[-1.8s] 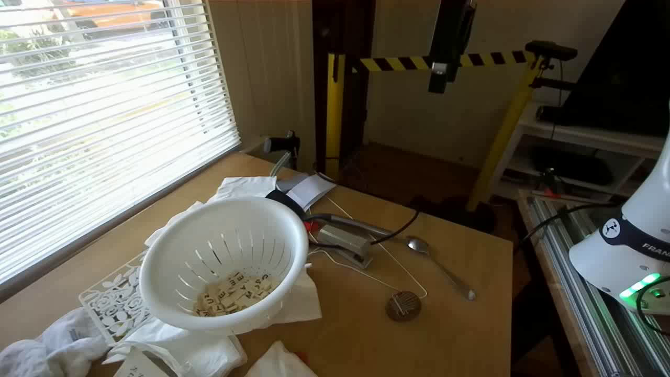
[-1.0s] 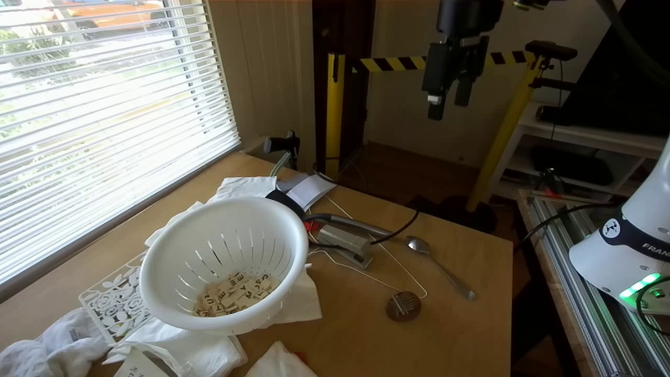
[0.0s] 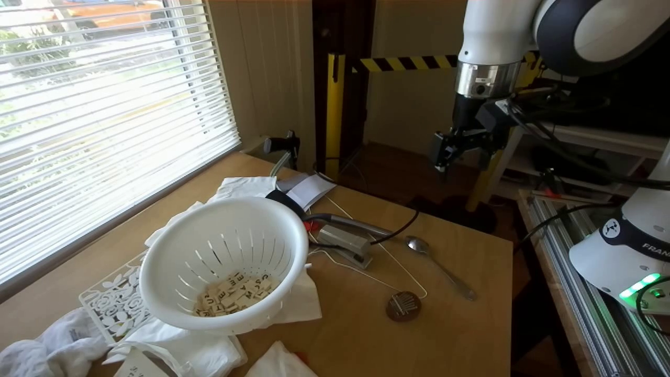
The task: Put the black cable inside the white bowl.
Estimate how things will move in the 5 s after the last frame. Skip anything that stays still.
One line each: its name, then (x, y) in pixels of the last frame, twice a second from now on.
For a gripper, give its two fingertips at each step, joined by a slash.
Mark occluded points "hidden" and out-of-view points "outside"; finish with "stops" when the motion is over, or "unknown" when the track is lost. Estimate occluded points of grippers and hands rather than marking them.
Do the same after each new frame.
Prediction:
black cable: (368, 217) (368, 217) (368, 217) (368, 217) (368, 217) (368, 217) (371, 221) (387, 227) (401, 232) (410, 235) (427, 242)
grey stapler: (343, 246) (343, 246) (343, 246) (343, 246) (343, 246) (343, 246) (345, 246) (354, 248) (358, 249) stops
gripper: (479, 168)/(442, 178) (477, 182)/(437, 185) (458, 210)/(420, 204) (441, 221)/(407, 211) (431, 224)/(401, 213) (417, 224)/(400, 217) (412, 221)/(409, 220) (432, 219)/(429, 218) (453, 219)/(449, 220) (454, 219)/(450, 220) (460, 218)/(457, 219)

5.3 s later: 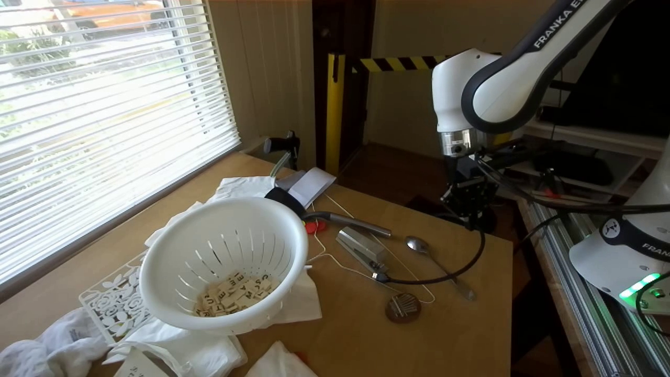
black cable: (439, 247) (411, 213) (387, 141) (365, 89) (364, 65) (359, 66) (326, 78) (269, 77) (263, 89) (279, 91) (255, 98)
gripper: (473, 227)/(470, 228) (444, 184)/(441, 184) (429, 94)/(425, 93) outside outside outside outside outside outside stops

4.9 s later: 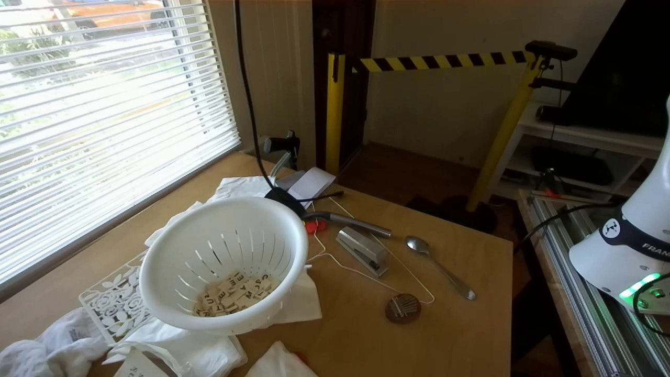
black cable: (264, 96) (230, 104) (241, 130) (252, 159) (254, 165) (248, 181) (251, 192) (215, 196) (225, 222) (235, 228) (245, 234)
gripper: outside outside outside outside outside outside (235, 38)/(228, 32) (317, 161)/(309, 158) (338, 181)/(331, 178) (314, 189)/(308, 186) (314, 216)/(310, 213)

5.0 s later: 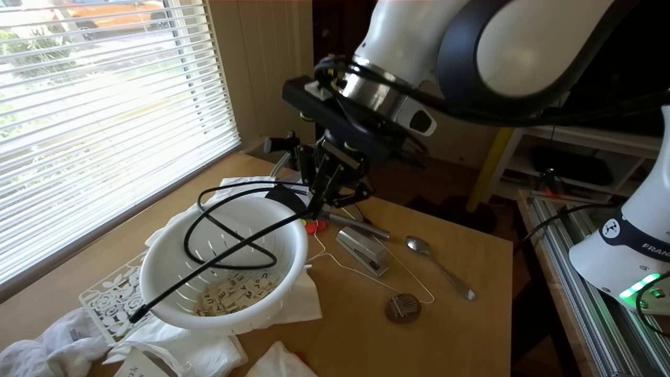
black cable: (245, 234) (250, 222) (253, 223) (275, 219) (267, 221) (253, 237) (243, 249) (248, 242) (250, 233) stops
gripper: (314, 216)/(310, 213) (324, 216)/(321, 214) (330, 221)/(327, 219) (349, 223)/(346, 221) (319, 194)/(316, 192) (288, 237)/(283, 234) (274, 285)/(270, 282) (264, 270)/(258, 263) (251, 243)/(234, 213) (259, 183)/(238, 146) (325, 134)/(297, 104)

